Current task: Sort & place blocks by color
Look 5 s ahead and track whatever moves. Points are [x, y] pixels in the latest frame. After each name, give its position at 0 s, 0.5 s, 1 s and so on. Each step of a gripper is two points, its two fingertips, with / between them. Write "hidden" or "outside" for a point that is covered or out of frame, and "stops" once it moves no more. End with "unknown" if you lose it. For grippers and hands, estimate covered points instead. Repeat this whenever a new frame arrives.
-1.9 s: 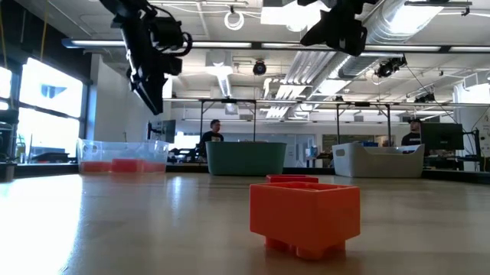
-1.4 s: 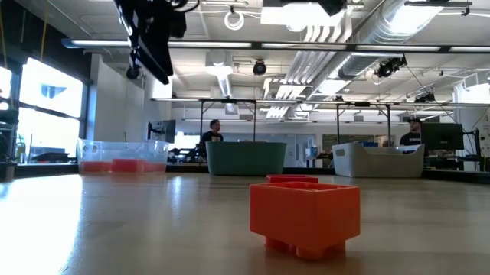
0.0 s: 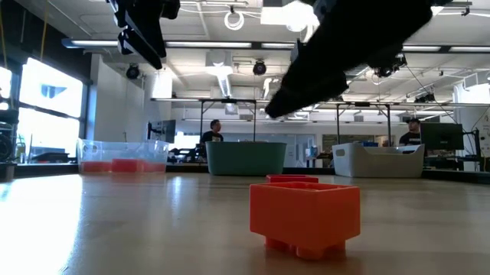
red block: [292, 191] [292, 191] [291, 191] [283, 189] [263, 171] [238, 113] [258, 123] hidden hidden hidden hidden
robot's left gripper: [161, 69]/[164, 59] [162, 69]/[165, 60] [162, 69]/[165, 61] [162, 69]/[165, 60] [162, 69]/[165, 60] [167, 64]/[169, 54] [181, 48]/[180, 37] [186, 49]/[182, 39] [191, 53]/[184, 46] [215, 43]/[201, 37] outside
robot's right gripper: [286, 85]/[271, 109] [292, 157]/[280, 163] [301, 189]/[289, 187] [302, 192]/[291, 193] [276, 177]/[275, 180] [234, 105]/[241, 110] [256, 111]/[263, 114] [259, 130]/[267, 134] [251, 110]/[264, 119] [250, 43]/[261, 57] [252, 32]/[264, 46]

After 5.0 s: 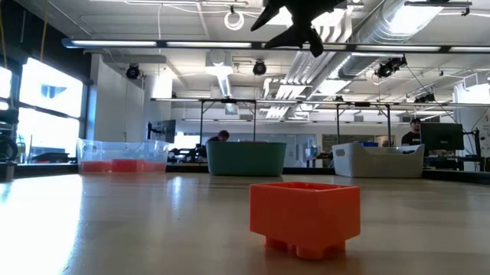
orange block: [305, 218] [305, 218] [305, 218] [305, 218] [305, 218] [305, 218] [306, 219] [307, 199] [302, 148] [297, 98] [277, 98]
robot's left gripper: outside outside [281, 85]/[190, 76] [306, 147]/[221, 161] [312, 184]/[234, 207] [311, 224]/[243, 254] [314, 220]/[248, 245] [303, 219]/[272, 231] [301, 146]/[288, 148] [295, 102]/[291, 102] [275, 98]/[274, 98]
robot's right gripper: [252, 32]/[264, 46] [255, 37]/[267, 50] [256, 41]/[268, 54] [256, 43]/[268, 56] [256, 42]/[268, 56] [256, 42]/[269, 56] [257, 43]/[269, 57] [256, 43]/[269, 57] [257, 45]/[269, 59] [267, 60]/[279, 71] [272, 69]/[280, 81]

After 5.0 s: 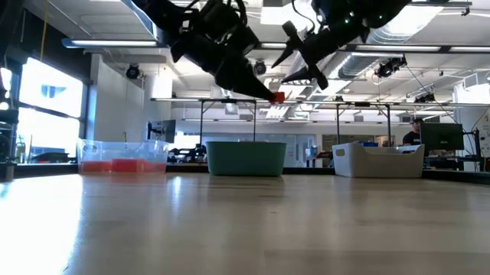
orange block: [277, 98] [271, 92] [279, 78] [279, 77] [265, 91] [224, 111] [167, 116] [151, 119] [146, 122] [137, 125] [136, 158]
robot's left gripper: [275, 98]/[274, 98] [267, 92]/[269, 92] [275, 76]/[277, 77] [274, 76]/[276, 78] [269, 82]/[272, 85] [221, 110]/[224, 113] [163, 110]/[165, 113] [147, 115]/[149, 119] [143, 118]/[146, 121] [135, 120]/[136, 123] [150, 116]/[155, 113]
robot's right gripper: [272, 69]/[280, 81] [276, 68]/[282, 82] [272, 66]/[279, 82] [276, 76]/[280, 83] [276, 76]/[285, 90] [281, 80]/[290, 93] stops

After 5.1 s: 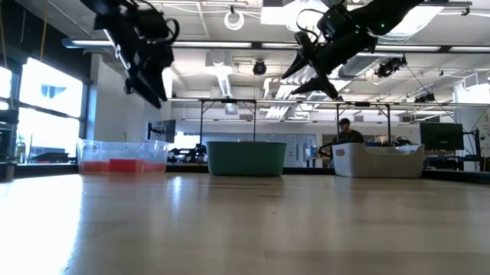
robot's left gripper: [160, 108]/[164, 102] [160, 86]/[162, 76] [135, 86]/[130, 73] [134, 90]/[126, 76] stops
robot's right gripper: [283, 80]/[292, 94] [265, 55]/[272, 71] [252, 5]/[253, 27] outside outside [391, 23]/[376, 44] [380, 59]/[372, 77] [380, 67]/[373, 84] stops

